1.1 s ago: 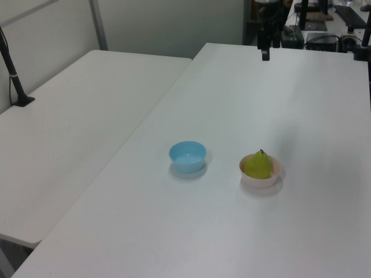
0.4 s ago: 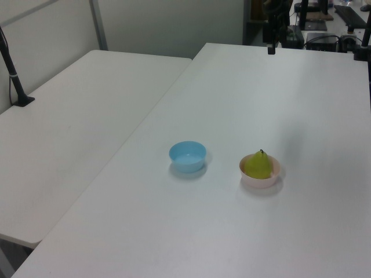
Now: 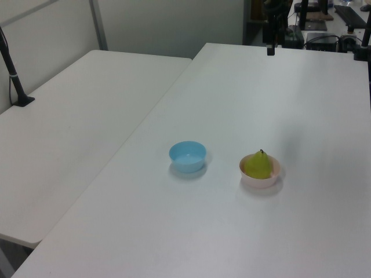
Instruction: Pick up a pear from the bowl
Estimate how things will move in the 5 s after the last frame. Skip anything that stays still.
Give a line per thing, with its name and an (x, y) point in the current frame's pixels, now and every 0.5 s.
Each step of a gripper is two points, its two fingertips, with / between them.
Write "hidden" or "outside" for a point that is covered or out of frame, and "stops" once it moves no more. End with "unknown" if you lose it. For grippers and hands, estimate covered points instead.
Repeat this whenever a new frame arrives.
green pear: (259, 166) (259, 166) (259, 166) (259, 166) (259, 166) (260, 166) (257, 156) (256, 127) (258, 109) (257, 115) (254, 122)
gripper: (281, 46)/(272, 56) (271, 60)/(266, 70) (260, 101)/(260, 115) (253, 137)/(257, 154) (257, 154)/(262, 171) (255, 161)/(259, 177) (254, 159)/(258, 173) (254, 123)/(256, 135) (259, 100)/(258, 110) (256, 115)/(255, 126) (256, 109)/(252, 124)

